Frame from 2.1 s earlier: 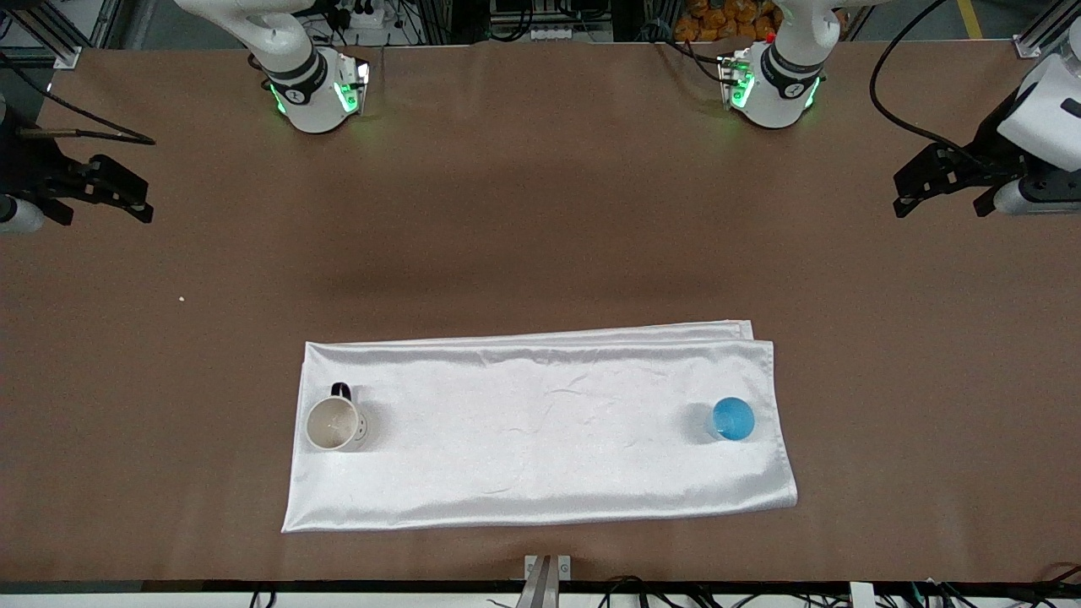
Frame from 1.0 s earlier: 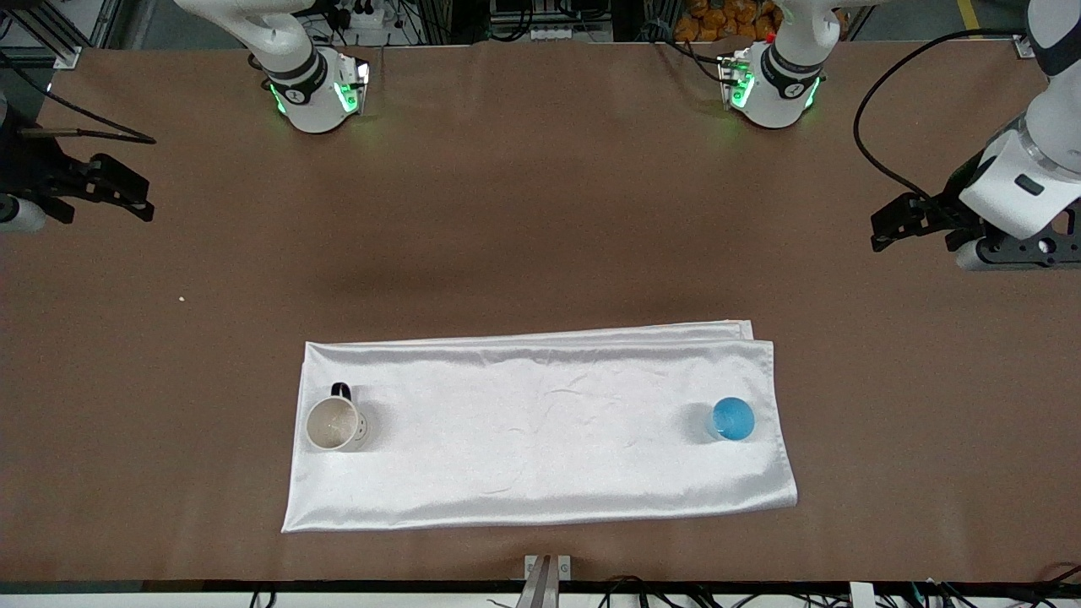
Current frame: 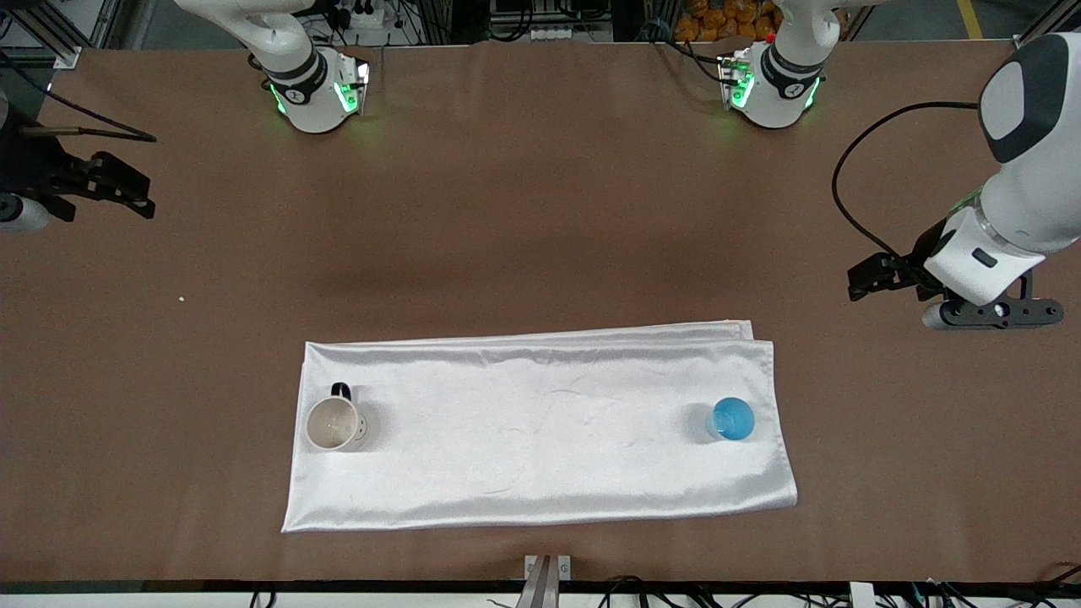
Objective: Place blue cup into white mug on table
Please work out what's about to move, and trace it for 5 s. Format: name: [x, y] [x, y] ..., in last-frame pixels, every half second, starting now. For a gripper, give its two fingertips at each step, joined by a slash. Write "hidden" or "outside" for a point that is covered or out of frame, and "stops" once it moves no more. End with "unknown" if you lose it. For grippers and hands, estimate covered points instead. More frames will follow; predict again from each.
robot's left gripper: [853, 296]/[916, 295] [843, 307]/[904, 305] [829, 328]/[888, 326] [824, 339]/[882, 337] [793, 369]/[848, 367] [783, 382]/[836, 381] [775, 388]/[827, 386] [745, 399]/[795, 397] [739, 411]/[787, 409] [737, 423]/[778, 421] [733, 423]/[760, 422]
robot's right gripper: [78, 215]/[151, 212] [79, 214]/[151, 211] [81, 216]/[153, 213] [159, 280]/[220, 274] [230, 331]/[285, 325] [281, 368]/[332, 363] [307, 400]/[355, 395] [308, 405]/[355, 401] [315, 413]/[360, 410] [333, 418]/[348, 417] [340, 416]/[344, 416]

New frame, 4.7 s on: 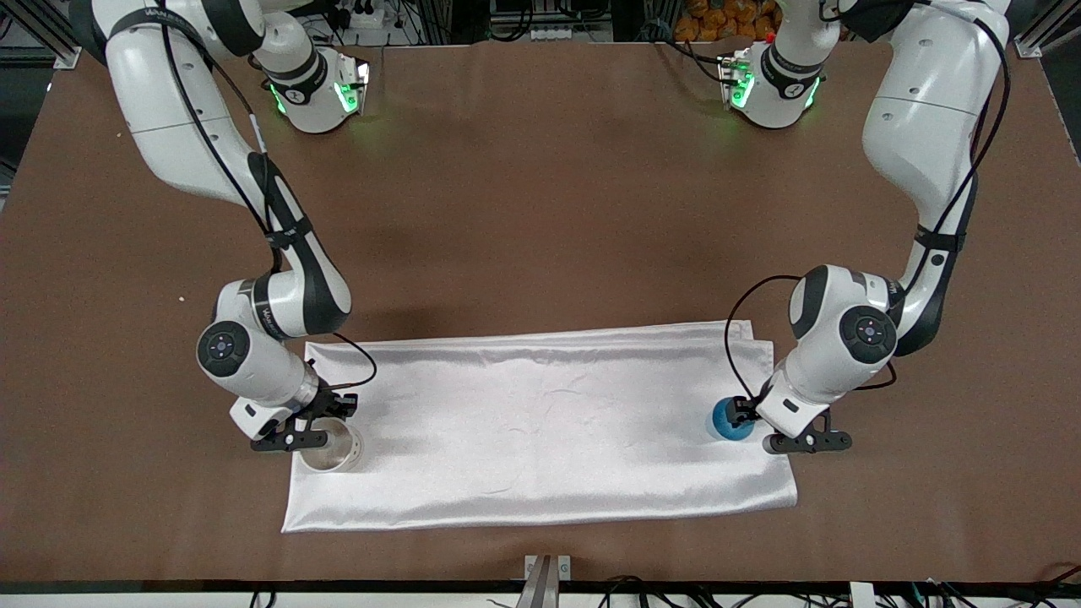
white mug with black handle: [333, 441] [351, 418] [393, 379] [458, 320] [485, 291] [488, 297] [489, 301] stops
blue cup: [731, 419] [732, 421] [736, 419] [720, 399] [675, 365] [649, 348] [644, 343] [645, 343] [641, 341] [610, 329] [566, 317]
robot's left gripper: [734, 424]/[772, 422] [740, 424]/[753, 423] [753, 432]/[755, 432] [751, 404]/[754, 404] [682, 361]/[684, 361] [665, 349]/[667, 349] [662, 344]/[664, 344] [664, 343]/[666, 343] [663, 344]/[664, 344] [628, 328]/[630, 328] [598, 320]/[600, 319]
robot's right gripper: [339, 417]/[343, 417] [343, 407]/[347, 406] [398, 351]/[401, 351] [474, 286]/[478, 286] [493, 264]/[496, 264] [498, 270]/[501, 271] [497, 278]/[501, 278] [493, 278]/[508, 281] [478, 262]/[521, 270] [454, 272]/[502, 281] [307, 353]/[359, 355]

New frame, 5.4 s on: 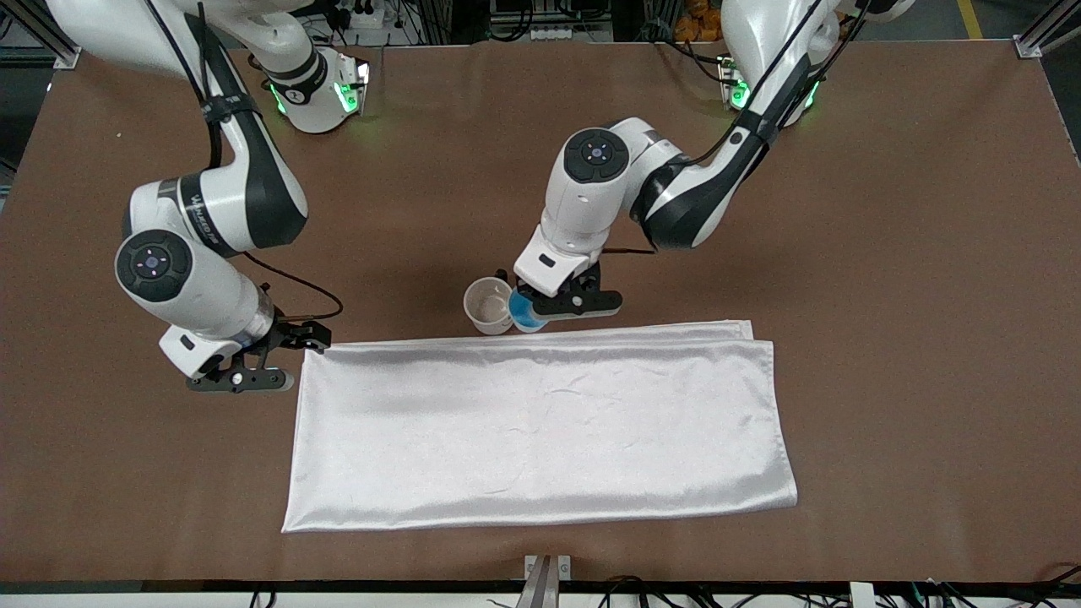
blue cup: [529, 309] [488, 297] stops
robot's left gripper: [548, 307]/[550, 307] [507, 291]/[509, 291] [503, 292]/[505, 292] [491, 299]/[523, 297] [524, 320]/[579, 314] [683, 336]/[747, 326] [805, 347]/[871, 333] [860, 322]/[932, 315] [888, 289]/[961, 288] [895, 282]/[967, 280] [890, 280]/[961, 278]
robot's right gripper: [264, 349]/[319, 348] [201, 325]/[264, 318] [147, 286]/[215, 279] [122, 257]/[192, 248] [119, 245]/[190, 236] [114, 242]/[185, 234] [101, 232]/[173, 224] stops

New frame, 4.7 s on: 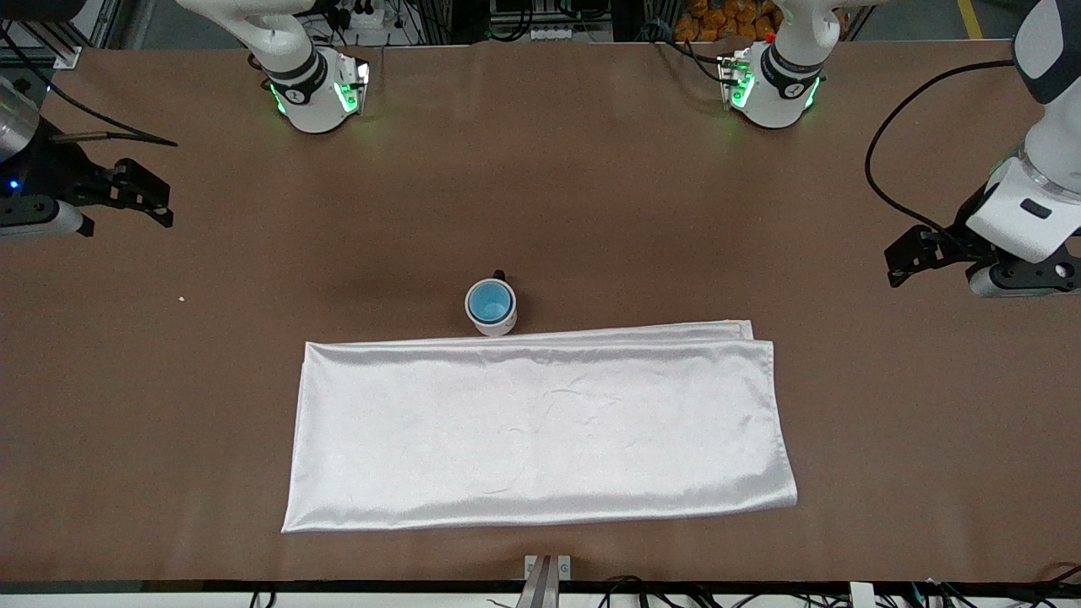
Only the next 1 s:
robot's left gripper: [894, 283]/[965, 280] [890, 272]/[961, 270] [898, 260]/[971, 257]

